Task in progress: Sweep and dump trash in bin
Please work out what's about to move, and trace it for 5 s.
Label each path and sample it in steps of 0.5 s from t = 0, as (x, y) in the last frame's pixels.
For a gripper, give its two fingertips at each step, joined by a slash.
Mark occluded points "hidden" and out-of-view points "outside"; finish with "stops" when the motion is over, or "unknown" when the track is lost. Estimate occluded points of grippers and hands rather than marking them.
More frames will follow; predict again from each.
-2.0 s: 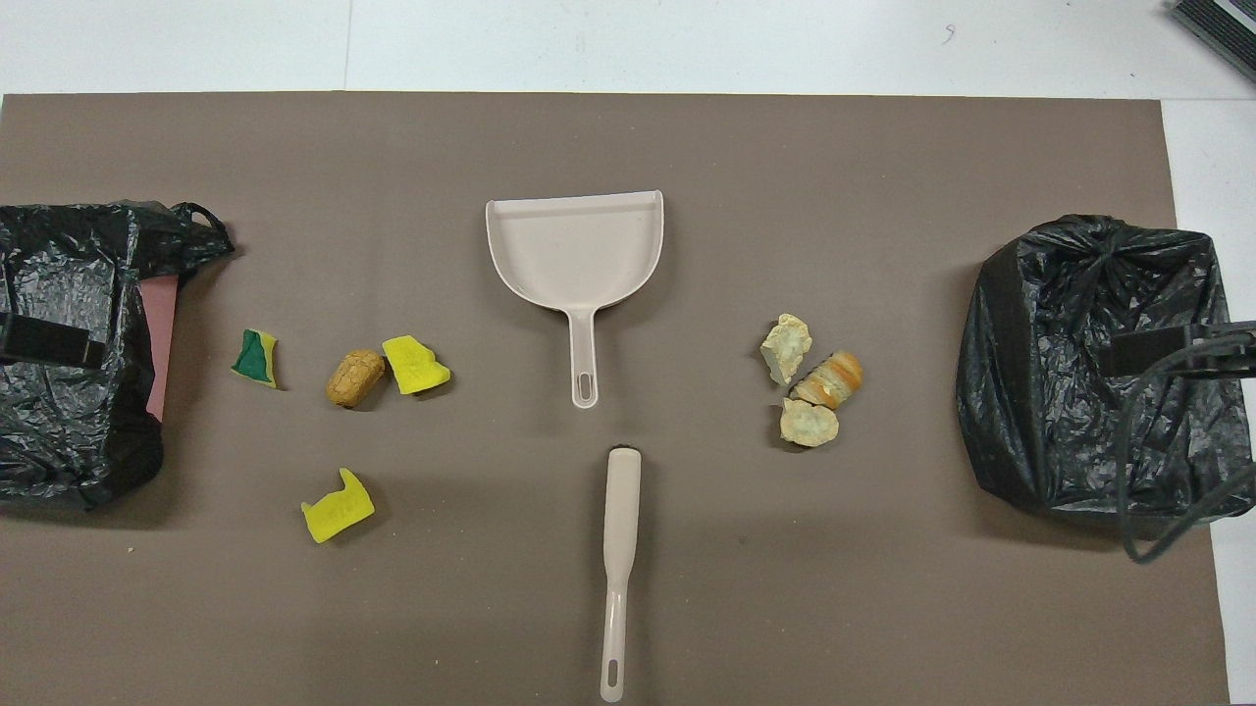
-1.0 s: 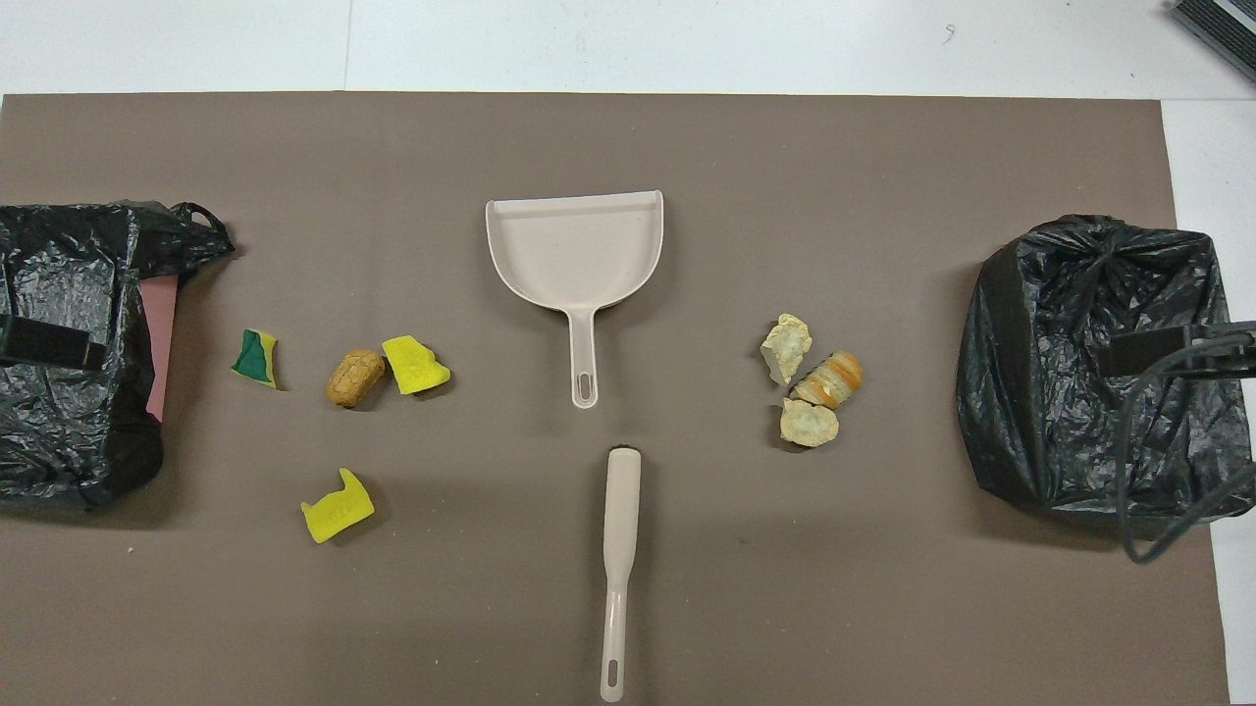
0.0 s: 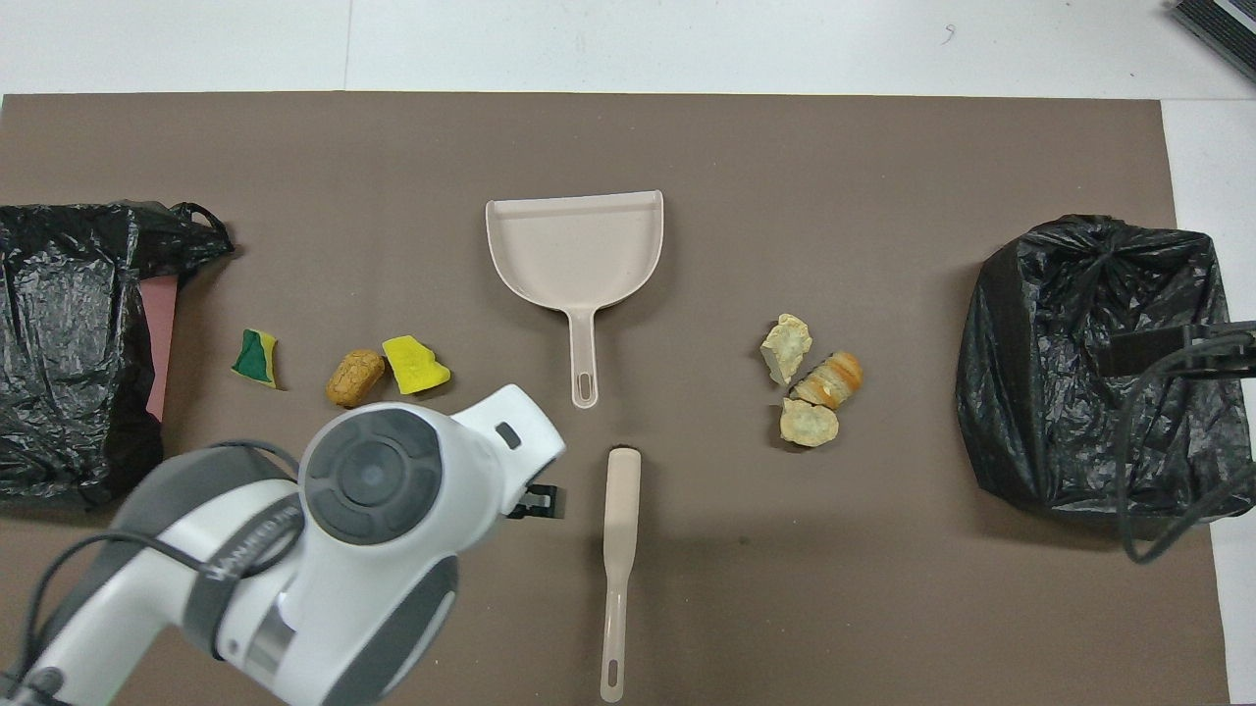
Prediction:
beige hand brush: (618, 567) (618, 567) (618, 566) (610, 561) (530, 517) (384, 460) (294, 504) (297, 558) (348, 521) (385, 456) (316, 408)
brown oval nugget: (355, 377) (355, 377) (355, 377) (355, 377) (355, 377) (355, 377) (355, 377) (355, 377) (355, 377) (369, 354) (373, 347)
yellow sponge piece: (414, 365) (414, 365) (414, 365) (414, 365) (414, 365) (414, 365) (414, 365) (414, 365) (414, 365) (427, 337) (432, 328)
notched yellow sponge piece: hidden (337, 508) (337, 508) (337, 508) (337, 508) hidden (337, 508) (337, 508) (383, 461) (426, 403) (436, 392)
robot's left gripper: (531, 497)/(446, 489) (643, 565)/(564, 555) (651, 603)/(576, 590) (622, 598)/(601, 595) (539, 557)/(517, 557) (408, 488)/(385, 494) (308, 547)/(284, 558) (322, 606)/(301, 620) (412, 527)/(396, 544) (450, 453)/(436, 469) (352, 431)/(333, 446)
robot's right gripper: (1219, 360)/(1106, 361) (1219, 360)/(1106, 361) (1219, 360)/(1106, 361) (1219, 360)/(1106, 361) (1219, 360)/(1106, 361) (1219, 360)/(1106, 361) (1219, 360)/(1106, 361) (1219, 360)/(1106, 361) (1219, 360)/(1106, 361) (1144, 372)/(1034, 384) (898, 358)/(803, 366)

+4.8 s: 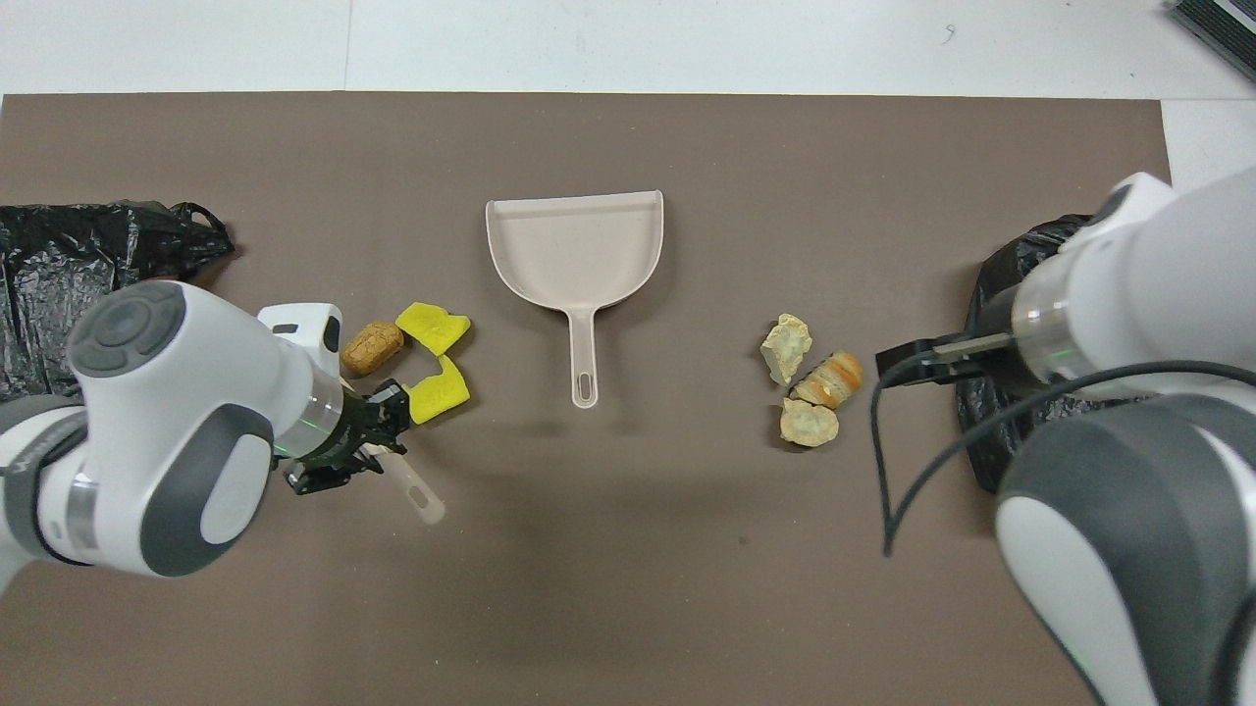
beige dustpan: (577, 271) (577, 271) (577, 271) (577, 271) (579, 266) (618, 252) (656, 331) (646, 367) (628, 368) (610, 369) (610, 369)
beige hand brush: (355, 414) (231, 394) (161, 390) (210, 398) (279, 396) (328, 399) (348, 400) (384, 407) (470, 427) (551, 444) (459, 370)
green and yellow sponge piece: hidden (255, 357) (255, 357) (270, 355) (335, 362) (380, 360) (398, 359) (429, 364) (513, 376) (593, 388) (584, 390)
brown oval nugget: (373, 347) (373, 347) (373, 347) (373, 347) (383, 352) (411, 345) (426, 342) (452, 339) (527, 342) (599, 345) (599, 345)
yellow sponge piece: (432, 328) (432, 328) (432, 328) (432, 328) (432, 328) (449, 318) (460, 314) (474, 309) (485, 304) (496, 298) (496, 298)
notched yellow sponge piece: (436, 392) (436, 392) (436, 392) (436, 392) (436, 392) (437, 392) (448, 394) (473, 403) (535, 423) (595, 441) (582, 436)
robot's left gripper: (395, 445)/(378, 460) (256, 424)/(234, 433) (174, 425)/(153, 428) (218, 436)/(198, 435) (289, 432)/(270, 429) (337, 435)/(318, 432) (350, 436)/(331, 433) (389, 444)/(370, 442) (486, 465)/(466, 465) (564, 478)/(545, 479) (470, 402)/(450, 405)
robot's right gripper: (980, 358)/(881, 372) (726, 370)/(642, 372) (639, 378)/(565, 382) (623, 355)/(563, 360) (603, 352)/(578, 354) (684, 313)/(663, 328) (776, 363)/(768, 387) (752, 382)/(745, 406) (715, 389)/(708, 413) stops

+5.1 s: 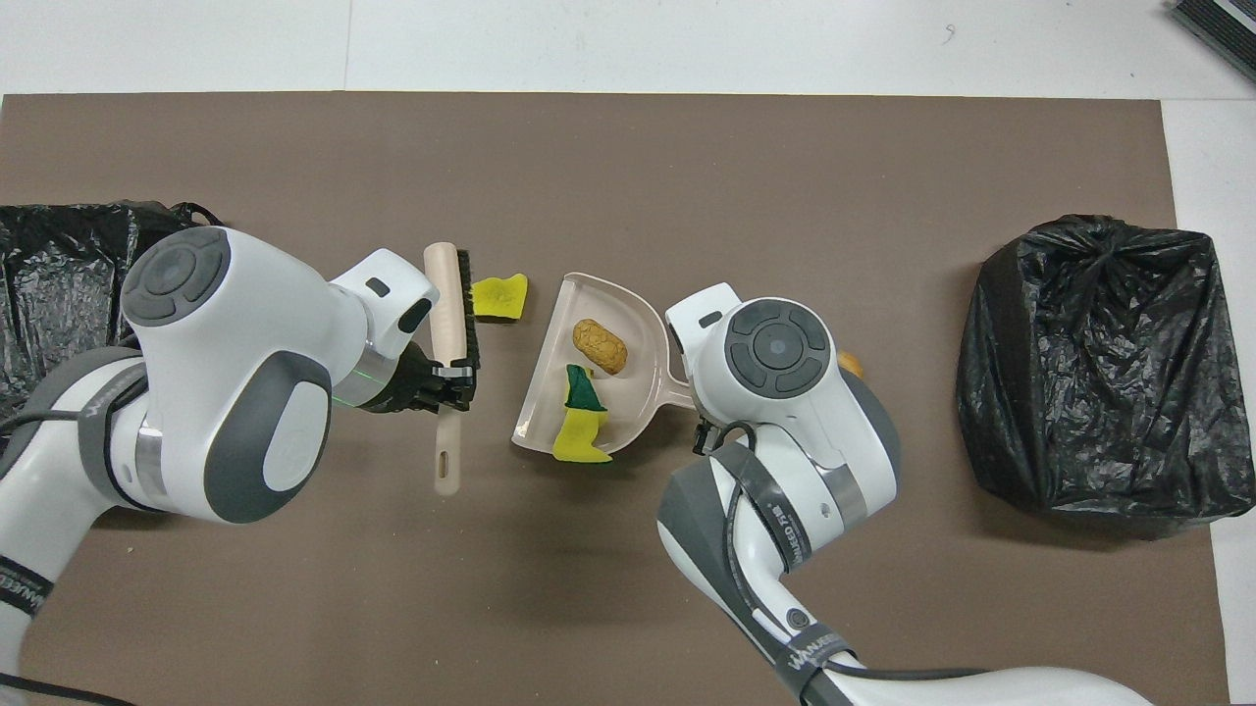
beige dustpan: (610, 369) (610, 369) (606, 369) (606, 369) (612, 365) (748, 307) (941, 288) (1134, 343) (1217, 381) (1241, 399) (1247, 432)
beige hand brush: (448, 361) (420, 338) (458, 364) (501, 389) (441, 377) (497, 499) (535, 555) (543, 566) stops
green and yellow sponge piece: (583, 390) (583, 390) (579, 390) (587, 392) (592, 387) (715, 328) (904, 300) (1100, 355) (1169, 396) (1132, 400) (1109, 398)
brown oval nugget: (599, 345) (599, 345) (597, 345) (629, 366) (636, 363) (772, 313) (964, 296) (1164, 346) (1227, 370) (1188, 391) (1149, 410)
yellow sponge piece: (496, 298) (496, 298) (516, 298) (603, 321) (612, 316) (748, 254) (939, 234) (1129, 286) (1189, 319) (1176, 340) (1179, 367)
notched yellow sponge piece: (581, 435) (581, 435) (577, 435) (575, 439) (581, 432) (700, 377) (884, 348) (1065, 392) (1110, 432) (1116, 453) (1103, 460)
robot's left gripper: (461, 397)/(440, 400) (439, 378)/(420, 379) (521, 437)/(503, 433) (511, 429)/(492, 426) (423, 434)/(401, 435) (511, 536)/(490, 541) (561, 593)/(540, 596) (551, 517)/(476, 535) (421, 430)/(343, 437) (278, 372)/(197, 373) (179, 345)/(85, 342)
robot's right gripper: (714, 390)/(707, 414) (713, 391)/(705, 414) (710, 393)/(701, 416) (710, 393)/(701, 416) (730, 379)/(722, 403) (868, 344)/(857, 369) (1074, 330)/(1062, 355) outside outside outside outside

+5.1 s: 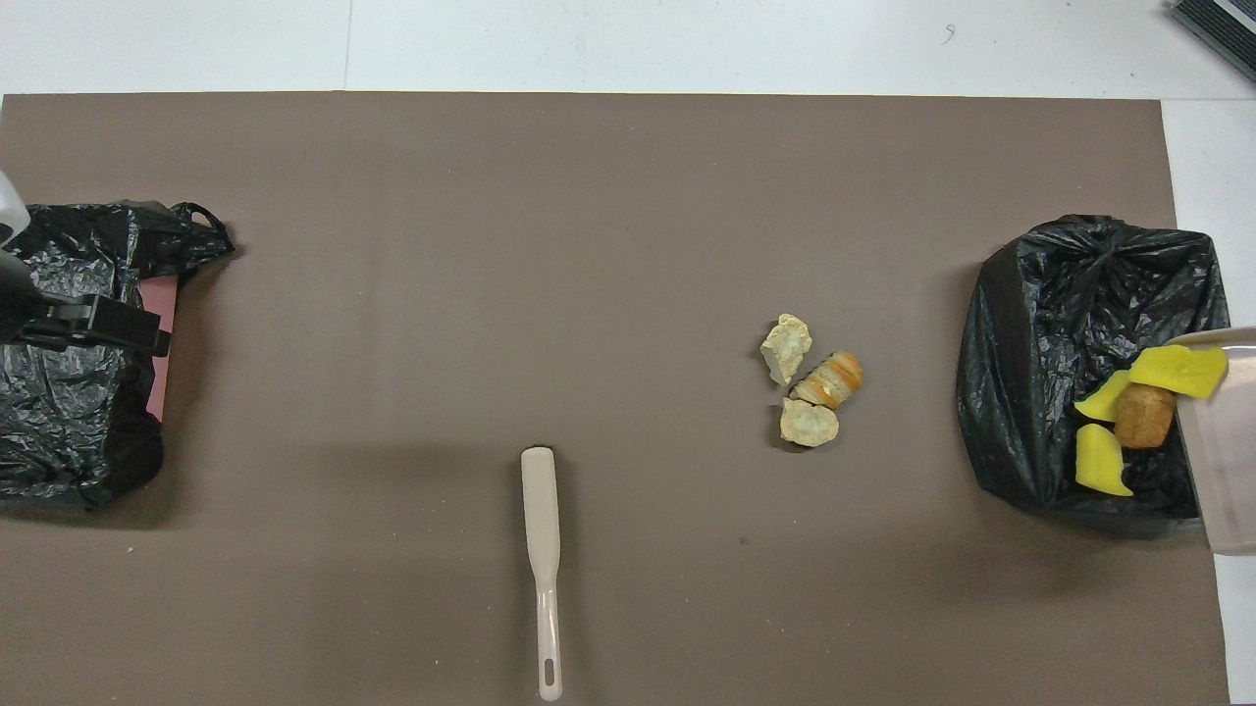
beige dustpan: (1248, 435) (1250, 428) (1248, 395) (1202, 467) (1098, 451) (885, 357) (703, 315) (610, 279) (552, 260) stops
yellow sponge piece: (1180, 371) (1201, 386) (1205, 396) hidden hidden hidden (1177, 479) stops
robot's left gripper: (167, 344)/(72, 340) (119, 335)/(14, 329) (110, 339)/(3, 332) (104, 342)/outside stops
robot's right gripper: outside outside outside outside outside/(1254, 528) (970, 454)/(940, 468) (724, 408)/(696, 411) (590, 361)/(564, 360) (561, 341)/(535, 341) (570, 340)/(515, 341) (591, 449)/(508, 457)

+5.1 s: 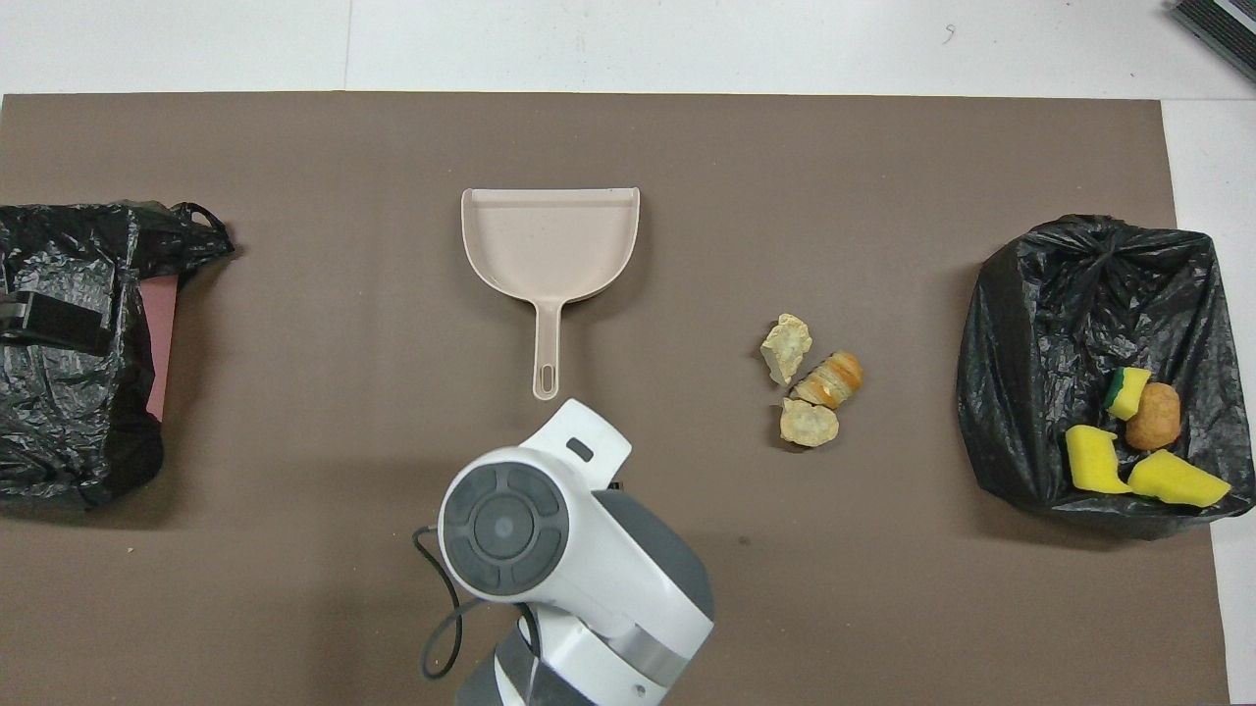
beige hand brush: (544, 567) (544, 567) (544, 567) (544, 566) (544, 563) (591, 542) (750, 485) (911, 426) (911, 432) (832, 456) (884, 433)
golden striped bread piece: (828, 380) (828, 380) (828, 380) (828, 380) (828, 380) (828, 380) (828, 380) (828, 380) (817, 383) (765, 394) (756, 394)
pale bread piece: (809, 422) (809, 422) (809, 422) (809, 422) (809, 422) (809, 422) (809, 422) (809, 422) (801, 427) (770, 447) (761, 447)
robot's left gripper: (96, 342)/outside (96, 342)/outside (96, 342)/outside (175, 333)/(69, 328) (401, 335)/(310, 329) (519, 319)/(440, 316) (560, 319)/(485, 317) (582, 340)/(520, 337) (557, 346)/(533, 344) (548, 357)/(523, 352) (532, 369)/(508, 363)
robot's right gripper: (589, 491)/(506, 502) (597, 591)/(522, 608) (594, 622)/(521, 639) (565, 619)/(540, 625) (569, 603)/(548, 608) (713, 567)/(690, 570) (877, 484)/(853, 485) (951, 477)/(928, 479) (906, 498)/(885, 499) (824, 509)/(803, 510) (900, 490)/(877, 490)

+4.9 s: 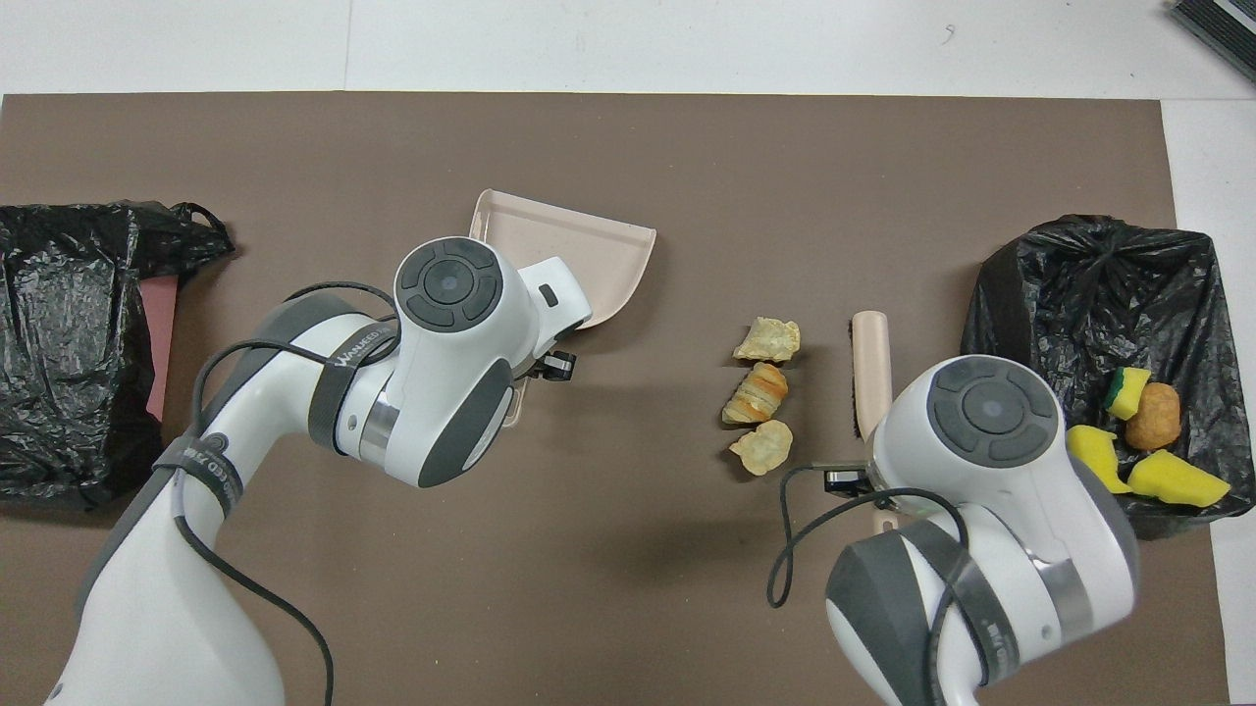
beige dustpan: (553, 280) (508, 302) (434, 334) (424, 370) (491, 413) (514, 427) (531, 425) (548, 418) (564, 427) stops
beige hand brush: (877, 431) (883, 448) (846, 472) (824, 480) (733, 492) (668, 500) (600, 493) (753, 449) (867, 359) (773, 406) (675, 453)
pale bread piece: (767, 341) (767, 341) (767, 341) (767, 341) (767, 344) (767, 345) (767, 345) (767, 345) (767, 345) (695, 374) (614, 404)
golden striped bread piece: (756, 394) (756, 394) (756, 394) (756, 394) (684, 407) (626, 413) (563, 403) (584, 396) (597, 402) (599, 401) (579, 412)
pale bread piece: (761, 447) (761, 447) (761, 447) (761, 447) (688, 463) (630, 470) (566, 467) (601, 465) (631, 465) stops
robot's left gripper: (538, 366)/(514, 360) (469, 377)/(446, 365) (337, 391)/(323, 369) (322, 424)/(316, 398) (389, 438)/(387, 412) (419, 452)/(417, 427) (430, 447)/(427, 422) (450, 453)/(445, 428) (472, 471)/(464, 447) stops
robot's right gripper: (880, 490)/(857, 490) (938, 488)/(916, 495) (864, 528)/(842, 531) (827, 533)/(806, 533) (741, 547)/(720, 547) (638, 567)/(618, 566) (592, 561)/(571, 559) (769, 517)/(747, 518) (902, 400)/(881, 407) (812, 444)/(794, 453) (684, 512)/(666, 521)

